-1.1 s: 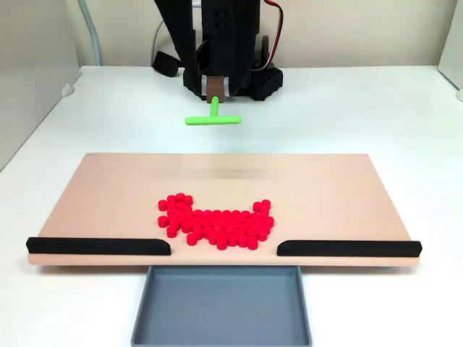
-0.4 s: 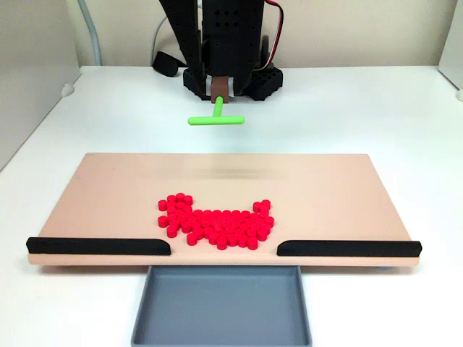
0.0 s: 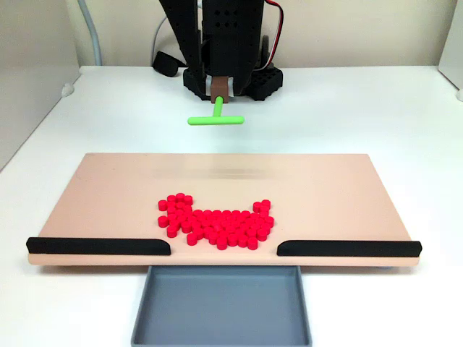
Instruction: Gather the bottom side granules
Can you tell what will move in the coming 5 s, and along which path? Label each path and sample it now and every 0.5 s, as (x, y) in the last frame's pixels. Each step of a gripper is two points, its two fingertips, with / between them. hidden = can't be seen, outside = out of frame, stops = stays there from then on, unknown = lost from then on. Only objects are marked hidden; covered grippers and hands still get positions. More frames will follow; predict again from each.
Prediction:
green T-shaped pusher with brown handle: (218, 103) (220, 103) (230, 105) (220, 109) (205, 117) (189, 133) (182, 154) (178, 169) (176, 177) (177, 185) (180, 179)
gripper: (212, 93)/(223, 94) (215, 93)/(225, 94) (224, 95)/(235, 95) (220, 95)/(231, 96) (197, 103)/(207, 103) (181, 123)/(191, 124) (178, 145)/(187, 145) (170, 163)/(180, 164) (172, 173)/(182, 173) (173, 185)/(183, 186) (175, 184)/(186, 184)

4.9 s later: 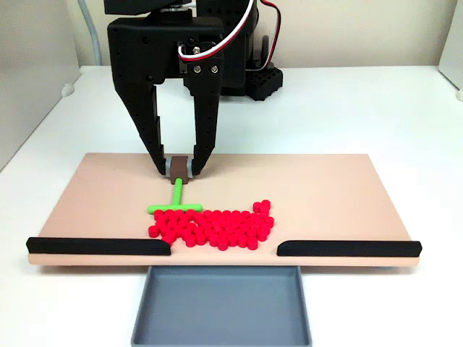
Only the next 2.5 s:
green T-shaped pusher with brown handle: (177, 187) (190, 144) (218, 113) (234, 112) stops
gripper: (172, 186)/(183, 186) (184, 135)/(194, 135) (214, 99)/(224, 99) (229, 99)/(239, 100) stops

